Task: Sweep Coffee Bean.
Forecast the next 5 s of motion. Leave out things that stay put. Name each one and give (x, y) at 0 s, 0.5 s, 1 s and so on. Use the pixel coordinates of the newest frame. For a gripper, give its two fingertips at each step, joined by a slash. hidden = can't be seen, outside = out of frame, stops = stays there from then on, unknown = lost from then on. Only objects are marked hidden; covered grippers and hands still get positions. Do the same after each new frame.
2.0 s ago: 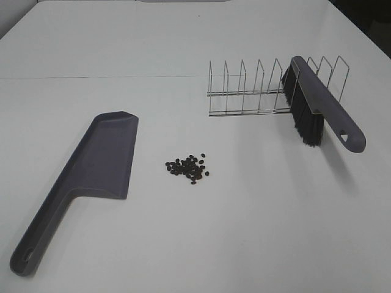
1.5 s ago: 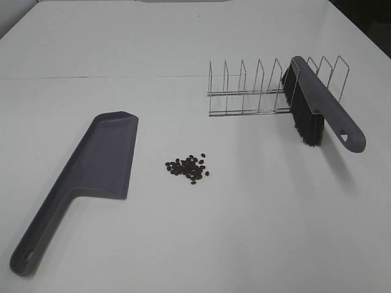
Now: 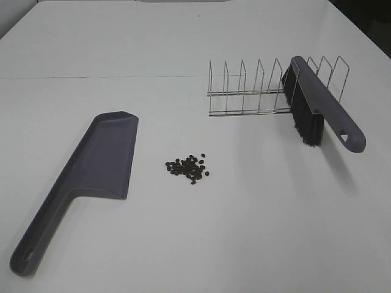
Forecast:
left gripper: outside outside outside outside outside outside outside (0, 207)/(48, 211) (1, 215)/(65, 222) (25, 215)/(73, 219) (43, 213)/(73, 216)

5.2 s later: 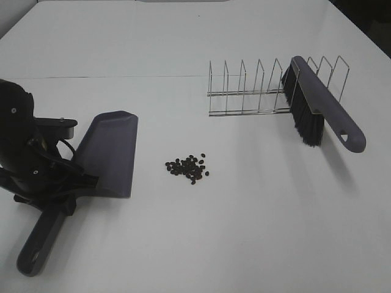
gray brush with black bristles: (318, 105) (318, 105) (318, 105) (318, 105) (318, 105) (318, 105) (318, 105) (318, 105) (321, 104) (328, 97) (336, 101)
right gripper: outside outside outside outside (356, 91)/(387, 90) (303, 87)/(361, 86) (281, 102)/(332, 99) (282, 105)/(331, 102) (298, 108)/(326, 104) (309, 101)/(330, 98) (316, 107)/(340, 103)

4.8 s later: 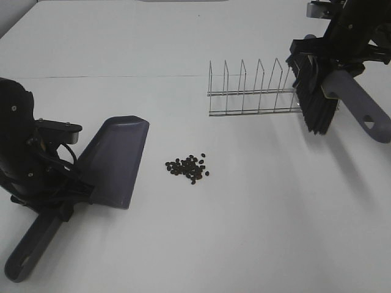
gray dustpan: (89, 185) (91, 185) (95, 185) (100, 183) (103, 183) stops
gray brush with black bristles: (333, 89) (341, 119) (324, 142) (301, 164) (259, 180) (188, 189) (148, 172) (179, 144) (232, 135) (273, 153) (201, 167)
dark coffee beans: (188, 168) (188, 168) (188, 168) (188, 168) (188, 168) hidden (106, 181) stops
left gripper: (45, 215)/(67, 221) (47, 215)/(68, 221) (51, 213)/(72, 220) (56, 210)/(77, 217) (59, 208)/(79, 215) stops
right gripper: (312, 92)/(335, 90) (321, 128)/(349, 124) (304, 147)/(331, 142) (281, 161)/(305, 156) (239, 172)/(263, 168) (169, 179)/(195, 177) (132, 170)/(160, 169) (163, 147)/(188, 142) (214, 138)/(238, 131) (250, 155)/(275, 148) (181, 168)/(207, 162)

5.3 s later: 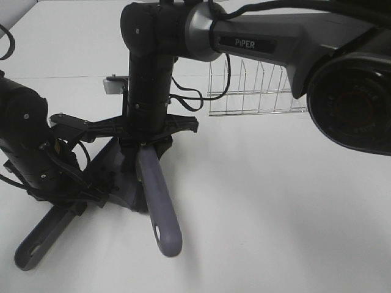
gray brush with black bristles: (148, 173) (160, 127) (239, 119) (327, 135) (349, 137) (340, 131) (329, 116) (319, 98) (314, 92) (314, 94) (315, 95)
dark coffee beans: (104, 181) (103, 181) (103, 181) (102, 182) (102, 182) (101, 183) (100, 183) (99, 185) stops
left gripper: (60, 207)/(81, 215) (60, 207)/(81, 215) (60, 207)/(81, 215) (60, 208)/(80, 216) (59, 209)/(79, 217) (58, 210)/(78, 218) (57, 210)/(77, 218) (56, 212)/(76, 220) (56, 213)/(76, 221) (57, 215)/(77, 223) (58, 216)/(79, 223)
right gripper: (129, 173)/(156, 169) (141, 131)/(168, 125) (217, 122)/(243, 116) (306, 138)/(331, 133) (331, 142)/(356, 137) (323, 136)/(346, 131) (311, 120)/(333, 115) (301, 100)/(322, 96) (295, 90)/(319, 87) (290, 85)/(319, 83) (289, 74)/(325, 73)

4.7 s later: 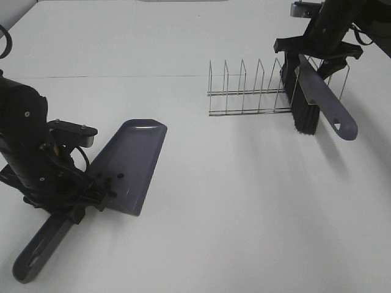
gray dustpan: (101, 189) (103, 185) (107, 177) (112, 168) stops
dark coffee beans: (98, 187) (99, 184) (102, 178) (107, 171) stops
left gripper: (57, 216)/(78, 223) (61, 213)/(82, 219) (68, 206)/(89, 212) (75, 197)/(97, 202) (67, 179)/(104, 185) (42, 140)/(83, 148) (0, 101)/(4, 106) outside outside outside outside
right gripper: (287, 82)/(319, 81) (302, 79)/(341, 79) (329, 91)/(374, 93) (360, 104)/(389, 105) outside outside outside outside outside outside outside

